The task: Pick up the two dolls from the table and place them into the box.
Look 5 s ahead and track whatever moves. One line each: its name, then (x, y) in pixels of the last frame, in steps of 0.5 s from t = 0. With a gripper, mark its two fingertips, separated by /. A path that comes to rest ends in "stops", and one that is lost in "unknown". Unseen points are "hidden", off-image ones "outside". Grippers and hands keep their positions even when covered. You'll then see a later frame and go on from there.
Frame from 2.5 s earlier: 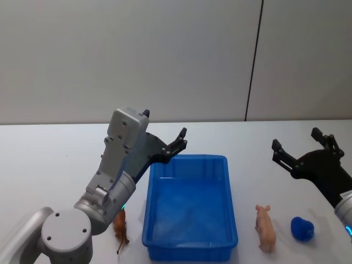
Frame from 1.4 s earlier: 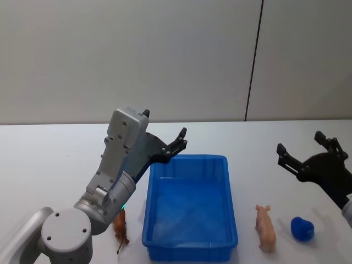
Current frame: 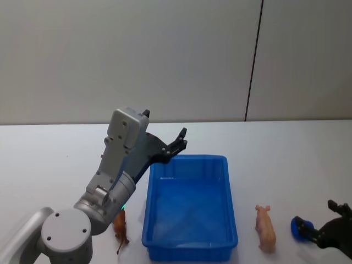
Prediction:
blue rubber toy: (303, 229) (303, 229) (302, 228) (301, 223) (294, 203) (271, 175) (225, 191) (191, 220) (177, 224) (179, 228) (176, 223)
robot's right gripper: (296, 219)/(328, 204) (294, 232)/(325, 217) (294, 235)/(319, 225) (297, 231)/(310, 226) (294, 206)/(303, 203) (270, 179)/(276, 176) (222, 184)/(228, 178) (197, 191)/(216, 173) (211, 186)/(239, 165) (241, 202)/(269, 183) (254, 224)/(283, 205)

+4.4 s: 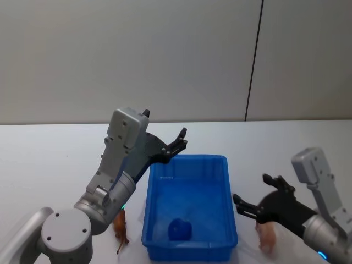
blue rubber toy: (180, 230) (176, 223) (176, 226) stops
pink toy pig: (265, 229) (265, 229) (265, 229) (265, 227) (265, 223) (262, 204) (241, 176) (218, 193) (196, 222) stops
robot's right gripper: (236, 198)/(264, 178) (253, 220)/(282, 201) (253, 237)/(281, 218) (254, 240)/(278, 224) (261, 232)/(273, 225) (260, 216)/(271, 210) (240, 184)/(251, 176) (208, 184)/(221, 174) (196, 193)/(221, 173) (220, 185)/(250, 165) (245, 177)/(275, 161)

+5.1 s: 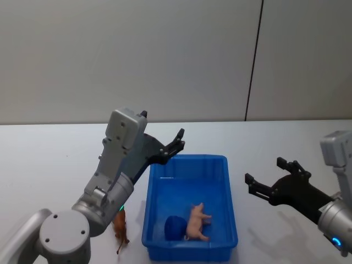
brown toy lion: (118, 219) (118, 219) (118, 219) (118, 219) (118, 219) (120, 217) (123, 215) (127, 203) (132, 179) (157, 162) (204, 200)
robot's left gripper: (145, 111)/(180, 128) (117, 130)/(154, 144) (99, 171)/(137, 180) (98, 194)/(134, 202) (100, 205)/(135, 214) (102, 210)/(136, 219) (110, 213)/(134, 220) (118, 216)/(128, 219) (120, 191)/(130, 194) (143, 147)/(156, 153) (164, 122)/(191, 137)
robot's right gripper: (248, 176)/(278, 160) (253, 174)/(284, 159) stops

